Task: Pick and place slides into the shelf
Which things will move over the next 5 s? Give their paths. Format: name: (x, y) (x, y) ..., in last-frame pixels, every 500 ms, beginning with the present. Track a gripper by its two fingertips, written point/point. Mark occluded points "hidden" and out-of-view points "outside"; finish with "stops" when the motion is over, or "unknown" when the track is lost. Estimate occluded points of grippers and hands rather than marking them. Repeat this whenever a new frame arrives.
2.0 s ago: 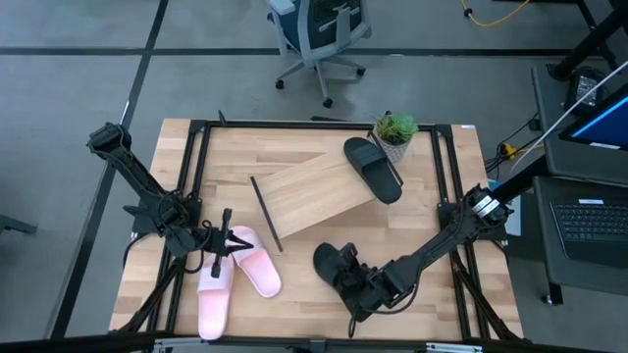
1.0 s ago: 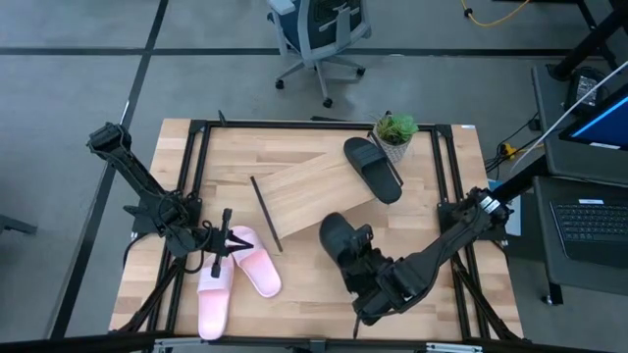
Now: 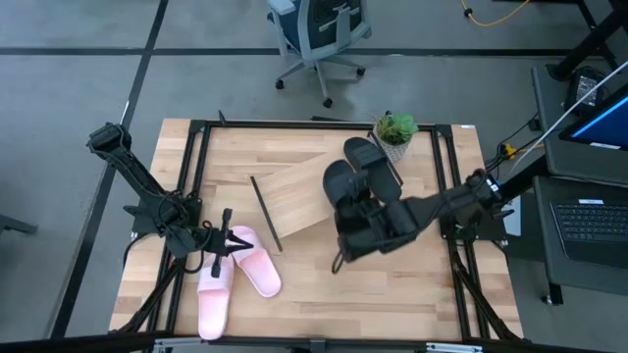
black slide: (349, 201) (343, 201) (338, 195) (337, 188) (341, 179) (341, 176) (341, 176) (340, 176) (342, 176) stops
robot's right gripper: (348, 193)/(348, 192) (339, 192)/(338, 191) (334, 188)/(334, 187) (334, 177)/(333, 176) (337, 166)/(337, 166) (338, 163)/(338, 162) (338, 166)/(337, 165) (336, 164)/(336, 163) (341, 165)/(340, 164) stops

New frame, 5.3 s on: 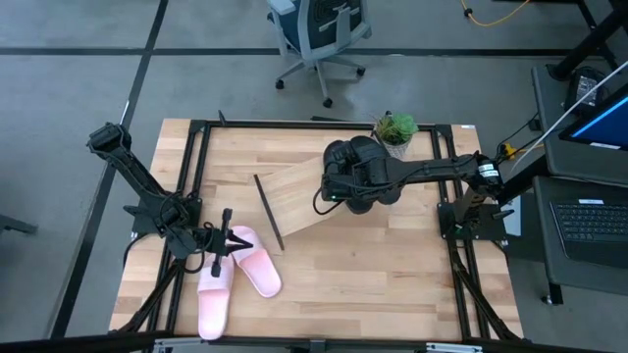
robot's right gripper: (345, 168)/(345, 167) (346, 169)/(345, 166) (347, 169)/(345, 163) (347, 169)/(344, 162) (353, 171)/(350, 163) (350, 180)/(347, 174) (351, 193)/(351, 192) (354, 243)/(354, 243) (339, 255)/(339, 255) (340, 253)/(340, 253) (356, 242)/(356, 242)

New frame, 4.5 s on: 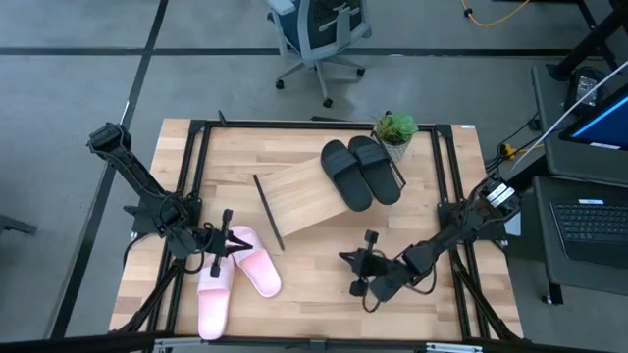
robot's left gripper: (253, 248)/(253, 248) (253, 248)/(253, 248) (253, 248)/(253, 248) (252, 249)/(252, 249) (252, 249)/(252, 249) (254, 249)/(254, 249) (253, 242)/(253, 242) (236, 229)/(236, 229) (233, 227)/(233, 227) (238, 225)/(238, 226) (237, 225)/(237, 231)
robot's right gripper: (340, 253)/(340, 253) (356, 242)/(356, 242) (368, 234)/(368, 233) (368, 237)/(368, 237) (368, 237)/(368, 237) (368, 236)/(368, 236) (368, 233)/(368, 233) (368, 233)/(368, 232) (365, 226)/(366, 226) stops

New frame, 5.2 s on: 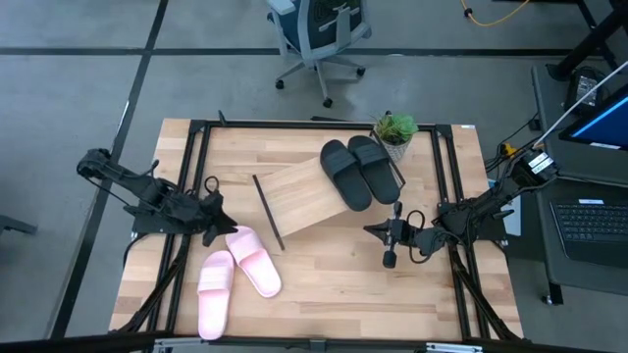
robot's left gripper: (238, 226)/(238, 231) (238, 236)/(239, 240) (238, 239)/(239, 242) (241, 244)/(242, 248) (241, 248)/(242, 252) stops

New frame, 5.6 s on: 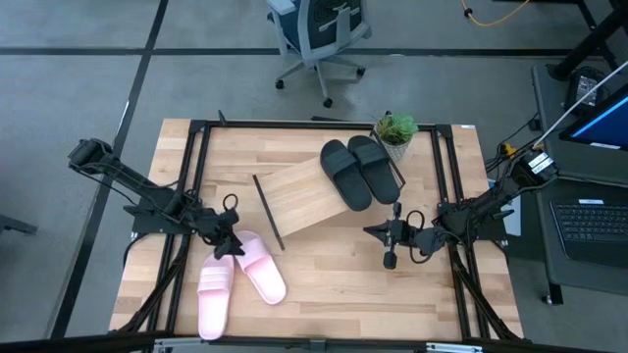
pink slide: (259, 267) (260, 267) (260, 268) (261, 270) (262, 272) (262, 274) (260, 279) (258, 284) (265, 270) (274, 251) (283, 234)
robot's left gripper: (244, 248)/(245, 254) (244, 247)/(246, 254) (247, 251)/(247, 258) (246, 253)/(247, 258) (246, 255)/(246, 256) (245, 259)/(245, 259) (240, 267)/(240, 267) (237, 268)/(237, 268) (244, 242)/(244, 242) (252, 231)/(252, 231) (261, 217)/(261, 217)

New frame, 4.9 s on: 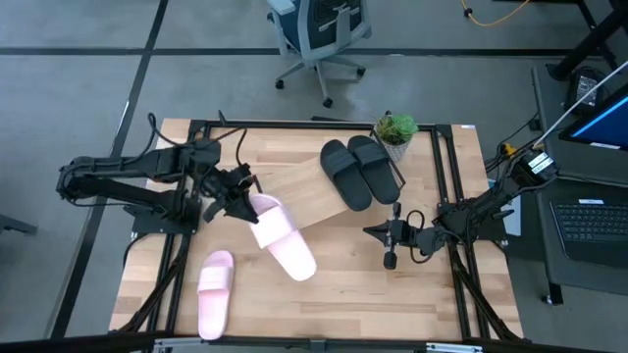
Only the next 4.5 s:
pink slide: (282, 236) (289, 223) (295, 205) (308, 193) (311, 192) (313, 192) (316, 187) (314, 189) (316, 185) (317, 184)
robot's left gripper: (259, 220)/(259, 220) (267, 204)/(267, 204) (273, 186)/(273, 186) (287, 177)/(287, 177) (296, 167)/(296, 167) (299, 172)/(299, 172) (299, 171)/(299, 171) (299, 170)/(299, 170) (302, 165)/(302, 165) (303, 162)/(303, 162)

